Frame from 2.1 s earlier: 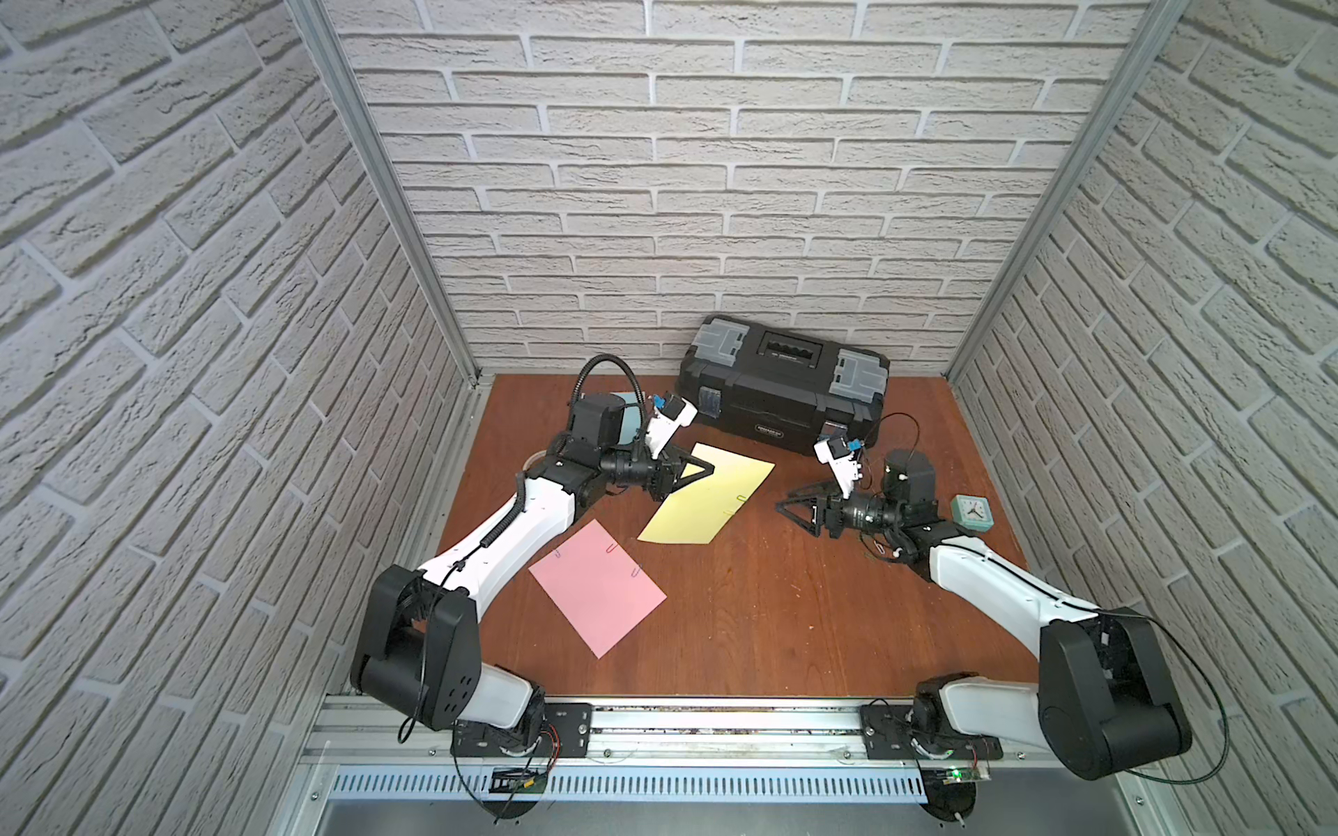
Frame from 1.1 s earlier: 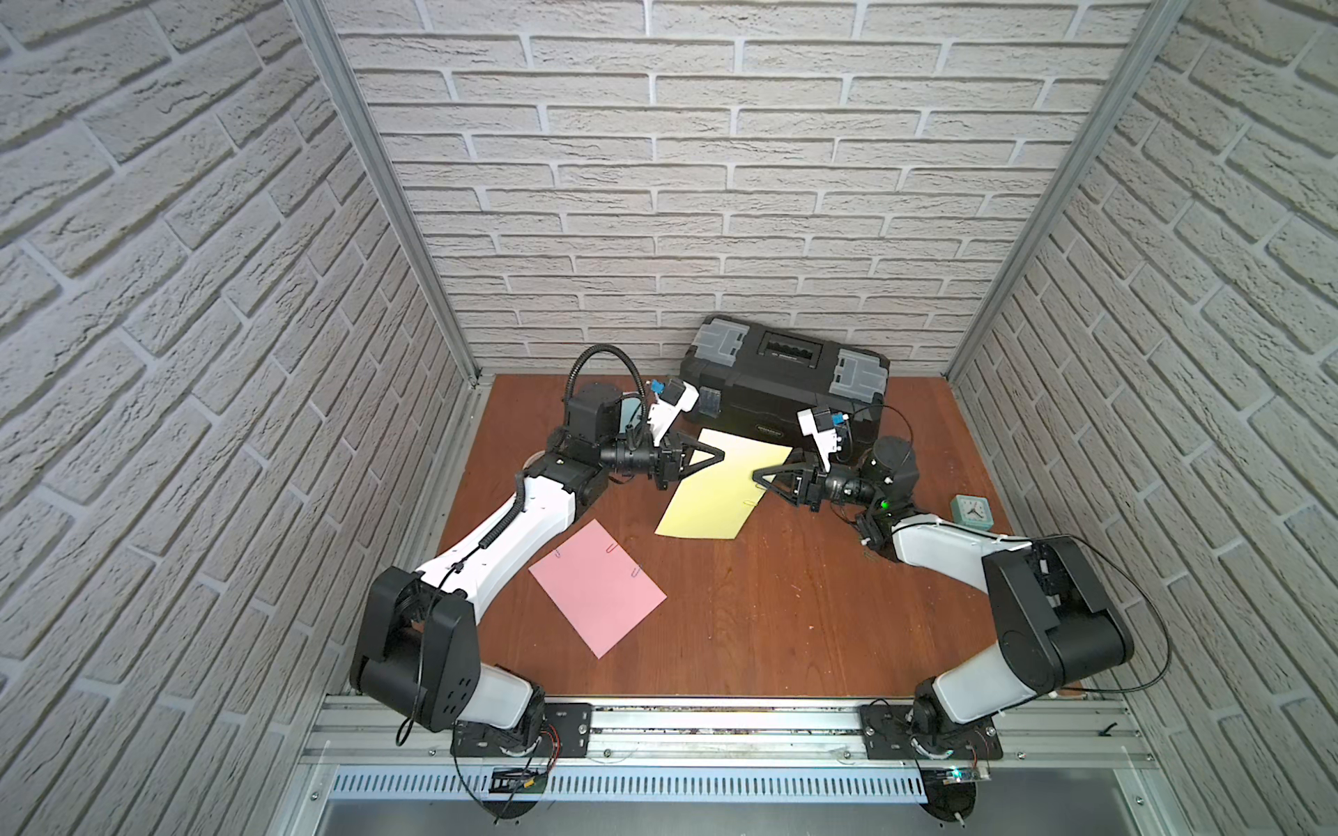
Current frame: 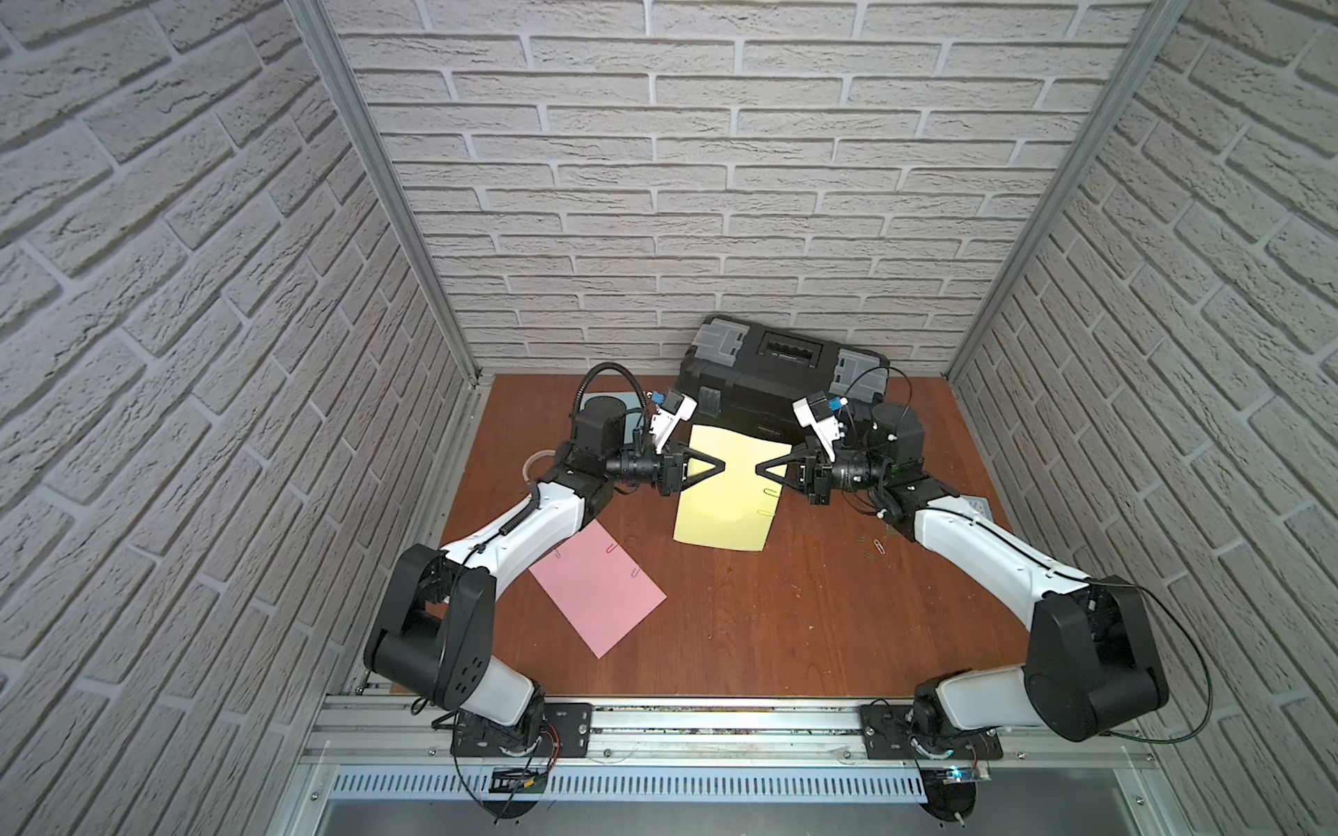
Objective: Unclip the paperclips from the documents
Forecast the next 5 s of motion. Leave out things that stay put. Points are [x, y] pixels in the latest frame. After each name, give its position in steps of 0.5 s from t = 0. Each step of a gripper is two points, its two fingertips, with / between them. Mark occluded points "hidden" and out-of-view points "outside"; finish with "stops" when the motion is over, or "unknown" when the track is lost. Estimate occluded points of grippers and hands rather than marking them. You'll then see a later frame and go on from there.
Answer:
yellow paper sheet: [732, 489] [731, 484] [727, 484] [723, 483] [719, 484] [717, 484] [717, 483] [717, 483] [715, 482] stops
small paperclip: [771, 491] [770, 486] [766, 484] [761, 483] [760, 481] [759, 480] [759, 479] [759, 478] [763, 475] [780, 480] [826, 509]
yellow paperclip: [765, 508] [764, 502] [761, 503] [759, 502] [755, 502] [753, 501] [753, 500] [753, 500] [752, 495] [740, 486] [739, 488]
robot's left gripper: [721, 464]/[723, 467] [723, 459]/[723, 460] [718, 457]/[719, 458] [714, 456]/[714, 456] [710, 457]/[710, 457] stops
robot's right gripper: [756, 469]/[756, 469] [755, 479]/[756, 468] [758, 486]/[759, 475] [761, 481]/[761, 477] [760, 481]/[760, 480] [759, 479]/[760, 478] [760, 478]/[760, 478] [762, 476]/[762, 476] [765, 475]/[765, 475] [776, 473]/[776, 473] [837, 510]/[837, 510]

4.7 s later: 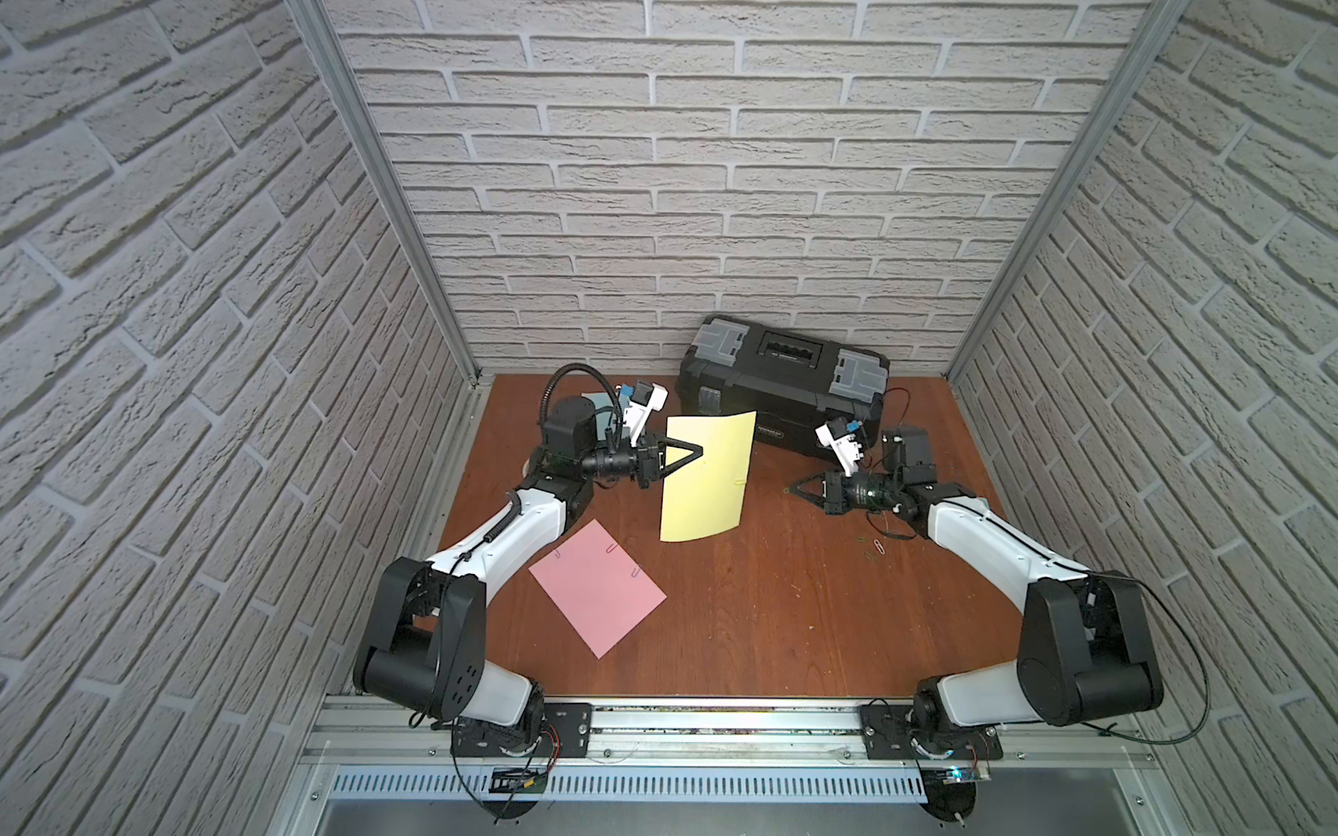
yellow paper sheet: [707, 477] [707, 479] [708, 480] [711, 484] [716, 489] [728, 489] [736, 489] stops
small paperclip: [790, 487] [857, 529] [869, 539] stops
yellow paperclip: [740, 487] [738, 489] [739, 491] [742, 493] [745, 496] [761, 500] [769, 502] stops
robot's left gripper: [701, 451]/[701, 452] [703, 455]/[703, 455] [704, 457]/[704, 457] [706, 458]/[706, 458] [710, 461]/[710, 462] [725, 463]/[725, 464] [732, 464]/[732, 465] [726, 463]/[726, 463] [724, 463]/[725, 465] [721, 473]/[723, 476] [726, 477]/[726, 478]
robot's right gripper: [791, 486]/[791, 486] [857, 526]/[857, 526] [863, 538]/[868, 541] [863, 541]/[873, 547] [806, 506]/[824, 506] [774, 490]/[783, 476] [757, 495]/[759, 478] [760, 489]/[760, 484] [760, 484]/[760, 484] [766, 474]/[766, 474] [767, 471]/[767, 471]

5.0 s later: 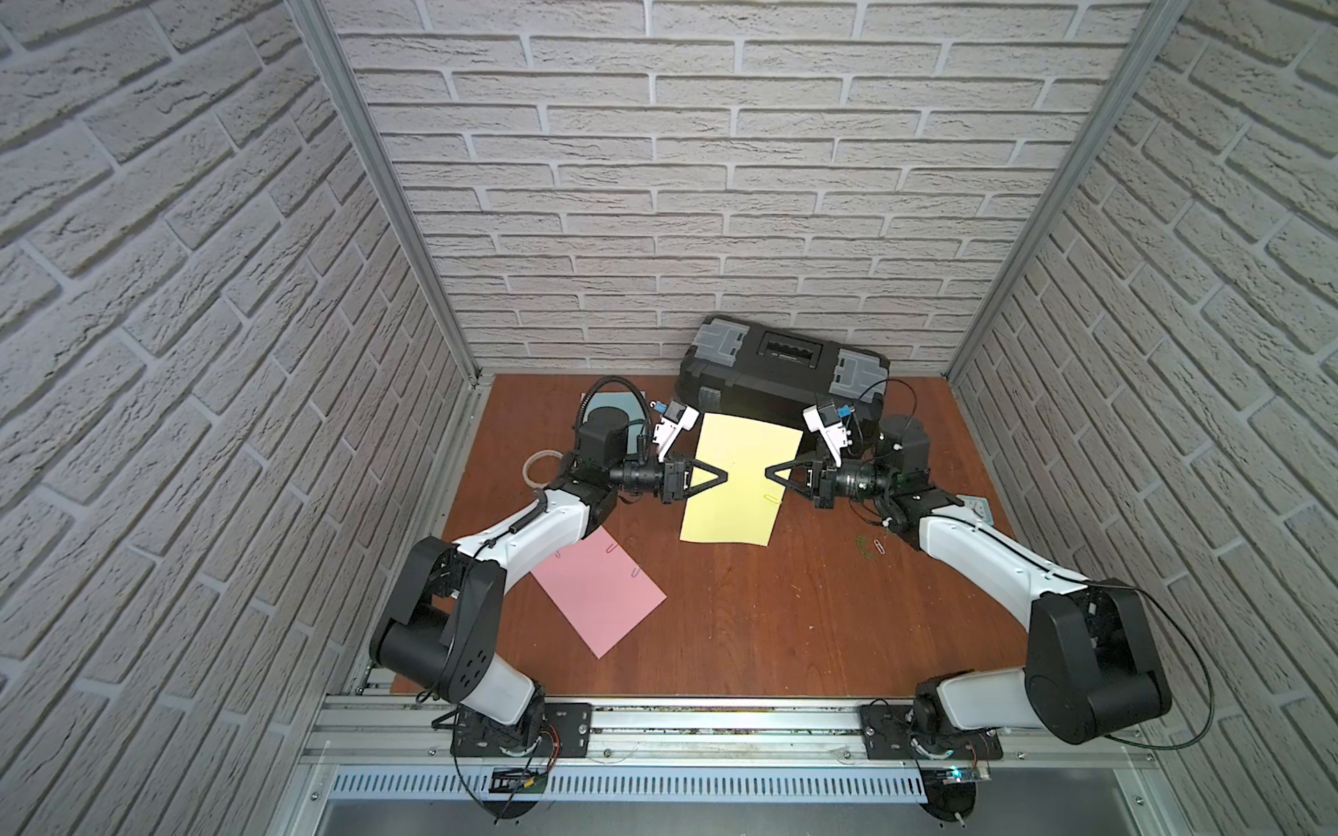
yellow paper sheet: [738, 479] [736, 477] [734, 477] [731, 477] [729, 476] [725, 472] [723, 470] [720, 469] stops
yellow paperclip: [776, 497] [771, 493] [769, 492] [767, 492] [765, 491] [764, 493] [763, 493] [768, 493] [784, 496] [835, 516] [863, 533]
robot's right gripper: [767, 471]/[767, 471] [766, 479]/[769, 471] [764, 493]/[766, 485] [765, 491]/[765, 489] [765, 490]/[765, 490] [764, 492]/[765, 491] [765, 494]/[765, 494] [769, 494]/[770, 493] [781, 493]/[781, 493] [844, 514]/[844, 514] [873, 534]/[873, 534]

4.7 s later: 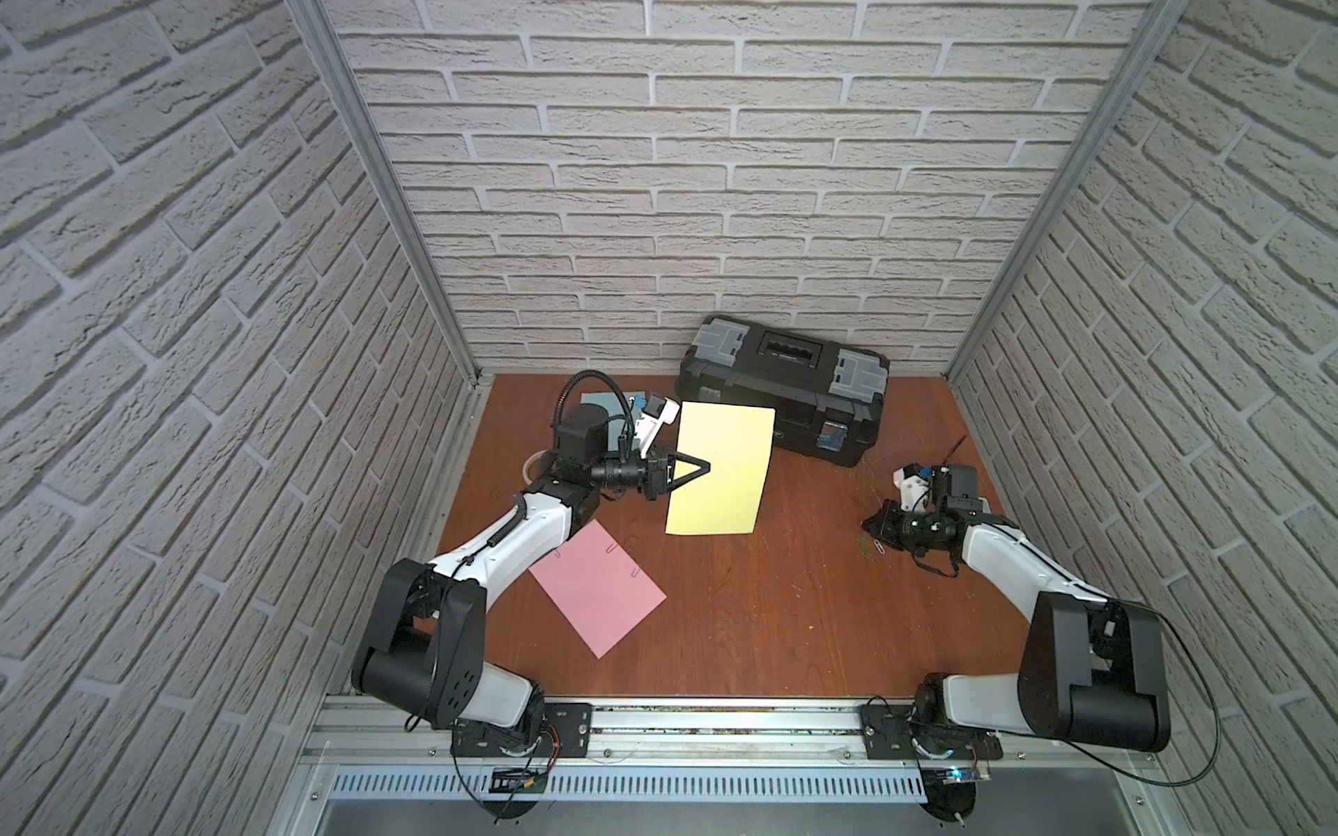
yellow paper sheet: [719, 468] [707, 464] [694, 460] [682, 456] [636, 435] [625, 431] [621, 441] stops
robot's left gripper: [708, 467]/[708, 467] [707, 468]/[708, 468] [707, 467]/[707, 467] [675, 452]/[675, 452] [630, 430]/[630, 430] [615, 424]/[615, 424] [605, 435]/[607, 434] [577, 440]/[602, 436] [561, 461]/[595, 456] [556, 547]/[597, 533] [537, 582]/[576, 555]
robot's right gripper: [863, 525]/[863, 525] [873, 537]/[876, 538] [871, 539]/[880, 544] [847, 528]/[868, 538] [825, 516]/[846, 523] [820, 515]/[841, 521] [816, 508]/[838, 514] [807, 508]/[829, 514] [802, 510]/[825, 515] stops

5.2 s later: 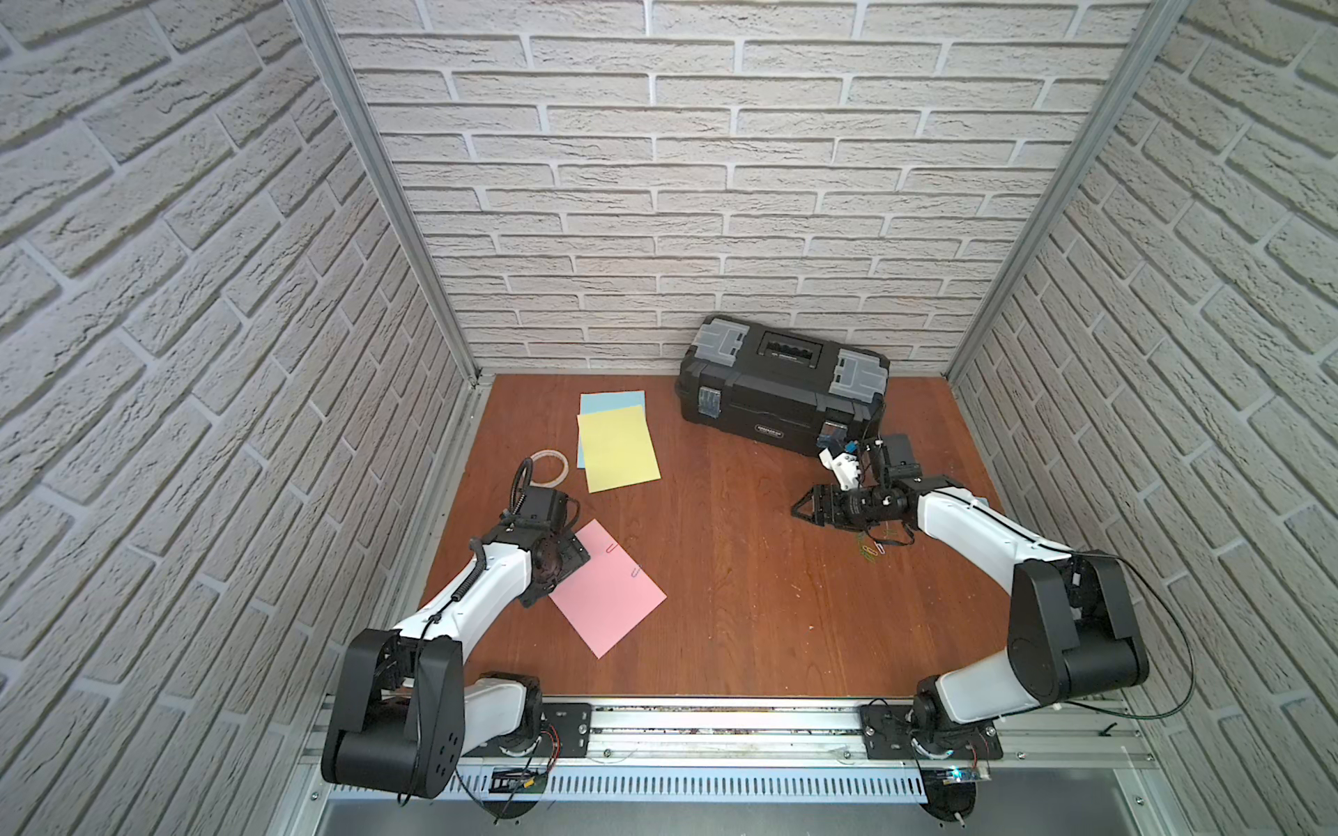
pink paper sheet: [598, 587] [623, 583] [648, 581] [675, 581] [699, 581] [712, 580] [725, 579] stops
dark paperclip: [608, 552] [648, 556] [682, 559] [710, 562] [734, 563] [744, 559] [753, 555] [758, 556] [759, 558] [752, 556] [743, 554]
dark paperclip: [633, 575] [658, 587] [683, 595] [708, 598] [730, 599] [743, 596] [757, 593] [762, 593] [763, 594] [756, 593] [748, 592]
robot's left gripper: [535, 588]/[572, 558] [558, 572]/[595, 548] [605, 547]/[642, 530] [600, 573]/[643, 562] [672, 565]/[712, 556] [690, 573]/[728, 565] [690, 577]/[728, 569] [676, 577]/[714, 569] [677, 569]/[712, 561] stops
robot's right gripper: [792, 512]/[815, 516] [792, 511]/[815, 516] [792, 507]/[815, 512] [790, 505]/[813, 510] [789, 504]/[812, 507] [766, 558]/[789, 561] [737, 550]/[760, 552] [745, 548]/[770, 548] [749, 564]/[774, 565] [737, 571]/[762, 571] [724, 568]/[747, 568]

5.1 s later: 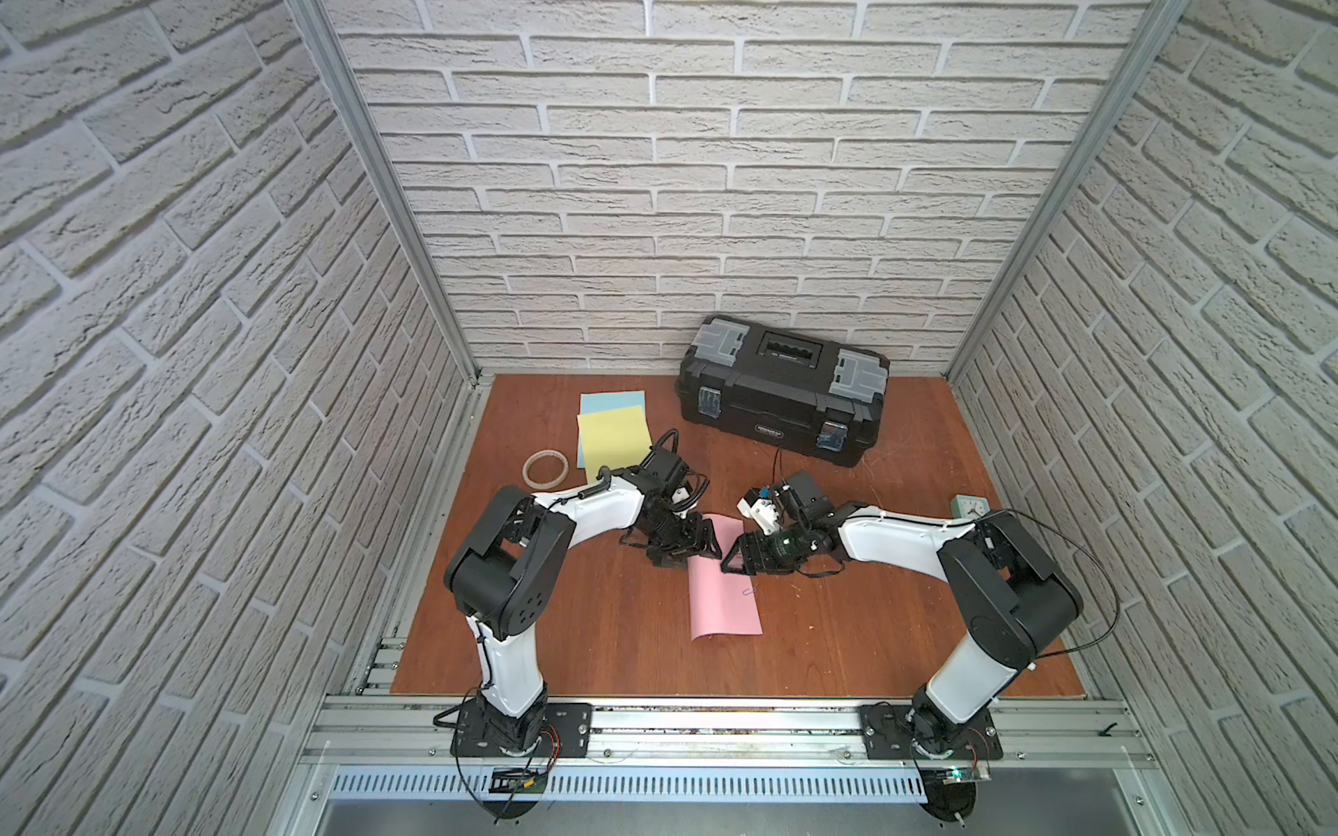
pink paper sheet: [723, 575] [714, 577] [719, 579] [718, 582] [715, 574] [717, 549] [723, 548] stops
dark paperclip: [742, 554] [734, 560] [740, 560] [739, 563] [734, 559] [734, 537] [742, 531] [738, 527] [742, 525] [744, 525] [754, 521]
dark paperclip: [746, 591] [735, 597] [742, 598] [739, 599] [734, 596] [736, 576] [744, 573] [738, 567] [740, 566] [742, 564] [752, 562]
robot's left gripper: [688, 566]/[720, 558] [690, 565]/[719, 558] [693, 564]/[720, 557] [697, 563]/[710, 561] [697, 554]/[705, 552] [704, 528]/[711, 527] stops
robot's right gripper: [722, 568]/[745, 569] [708, 572]/[733, 570] [706, 571]/[734, 567] [708, 573]/[737, 568] [730, 547]/[758, 544] [745, 525]/[768, 527] [729, 503]/[743, 509] [730, 502]/[737, 507] [730, 497]/[734, 500] stops

